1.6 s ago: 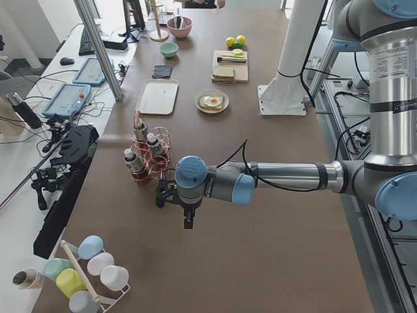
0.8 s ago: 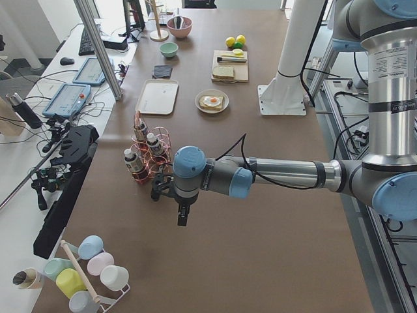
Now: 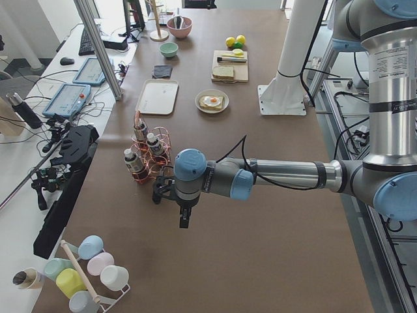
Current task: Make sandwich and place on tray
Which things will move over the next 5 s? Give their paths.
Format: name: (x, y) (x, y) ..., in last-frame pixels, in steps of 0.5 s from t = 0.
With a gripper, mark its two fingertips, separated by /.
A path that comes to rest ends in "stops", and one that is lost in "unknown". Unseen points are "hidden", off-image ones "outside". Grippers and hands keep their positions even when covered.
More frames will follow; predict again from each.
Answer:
robot's left gripper: (183, 223)/(186, 200) (178, 219)/(183, 196) (169, 208)/(176, 186) (161, 198)/(171, 177) (161, 197)/(172, 177) (162, 198)/(172, 178) (163, 197)/(173, 177) stops
robot's right gripper: (208, 11)/(209, 4) (205, 11)/(206, 5) (203, 12)/(203, 6) (200, 18)/(199, 13) (201, 35)/(201, 30) (210, 55)/(212, 49) (216, 62)/(217, 57) (220, 65)/(221, 61) (221, 67)/(222, 64) (222, 68)/(222, 66) (222, 68)/(222, 67)

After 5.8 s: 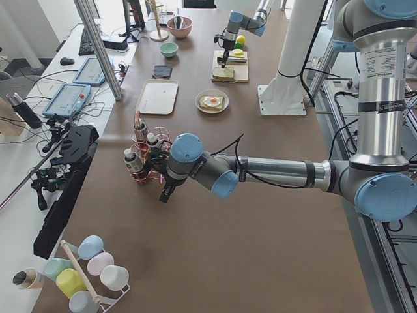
plain bread slice: (223, 72) (223, 73) (223, 73) (222, 73) (219, 73) (216, 74) (214, 82) (212, 89) (212, 92) (212, 96) (212, 98)
robot's right gripper: (222, 69)/(223, 67) (222, 70)/(223, 68) (222, 68)/(222, 68) (222, 65)/(222, 65) (218, 64)/(219, 64) (215, 65)/(215, 65) (213, 73)/(213, 73) (212, 80)/(212, 80) (210, 84)/(210, 84) (211, 87)/(211, 87) (212, 89)/(212, 89)

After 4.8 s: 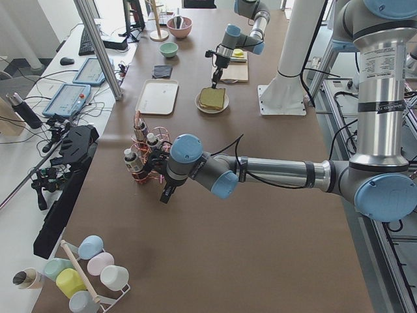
robot's left gripper: (166, 198)/(176, 179) (166, 199)/(176, 179) (166, 199)/(176, 179) (166, 198)/(176, 178) (165, 197)/(176, 177) (165, 196)/(176, 177) (165, 197)/(176, 177) (166, 196)/(176, 177) (169, 191)/(175, 170) (187, 178)/(188, 158) (200, 159)/(199, 141)
robot's right gripper: (212, 88)/(212, 88) (212, 89)/(213, 89) (212, 89)/(212, 89) (210, 89)/(210, 89) (211, 91)/(211, 91) (211, 93)/(213, 92) (210, 89)/(212, 86) (201, 79)/(205, 76) (192, 66)/(195, 60) (194, 46)/(195, 39) (201, 24)/(199, 18)

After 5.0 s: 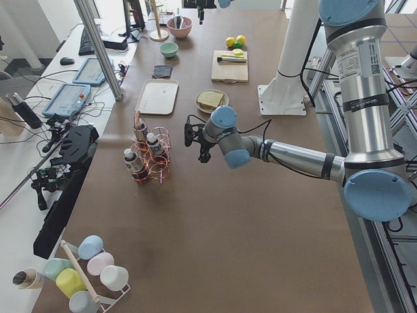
plain bread slice: (210, 99) (210, 99) (210, 99) (210, 99) (210, 99) (210, 99) (210, 99) (208, 96) (198, 90) (183, 87) (167, 83)
round cream plate: (212, 102) (212, 102) (212, 102) (212, 102) (212, 102) (211, 101) (211, 101) (209, 98) (200, 93) (185, 89) (169, 86)
bread slice with fried egg: (212, 102) (212, 102) (212, 102) (212, 102) (212, 102) (211, 102) (211, 102) (209, 99) (199, 93) (184, 90) (169, 87)
robot's left gripper: (199, 161)/(198, 142) (204, 135)/(202, 119) (213, 120)/(212, 107) (215, 121)/(214, 110) (213, 116)/(213, 109) (212, 115)/(212, 110) (212, 114)/(212, 114) (210, 110)/(210, 110) (201, 105)/(201, 105) (184, 101)/(184, 101) (169, 95)/(169, 94)
robot's right gripper: (200, 26)/(199, 19) (204, 12)/(203, 7) (209, 6)/(208, 1) (209, 2)/outside (209, 2)/outside (209, 2)/outside (209, 2)/outside (209, 2)/outside stops

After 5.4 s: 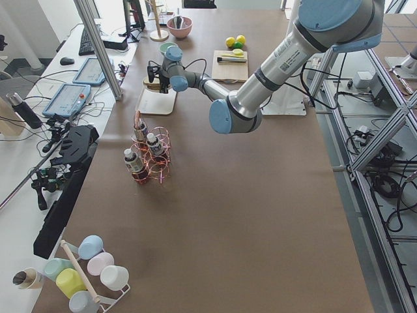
plain bread slice: (156, 81) (152, 89) stops
round cream plate: (158, 83) (154, 91) (155, 92) stops
bread slice with fried egg: (158, 84) (153, 91) (154, 93) stops
robot's left gripper: (162, 93)/(162, 93) (156, 100)/(156, 100) (156, 102)/(156, 101) (157, 105)/(157, 96) (171, 107)/(170, 93) (194, 117)/(194, 103) (183, 167)/(190, 151) (183, 221)/(192, 199) (192, 232)/(200, 209) (200, 237)/(207, 213) (207, 246)/(212, 222)

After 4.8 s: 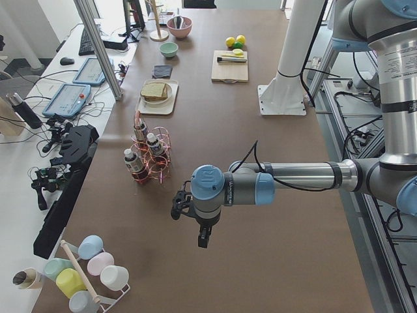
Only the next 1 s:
robot's left gripper: (205, 242)/(211, 218) (209, 250)/(214, 225) (210, 251)/(214, 226)

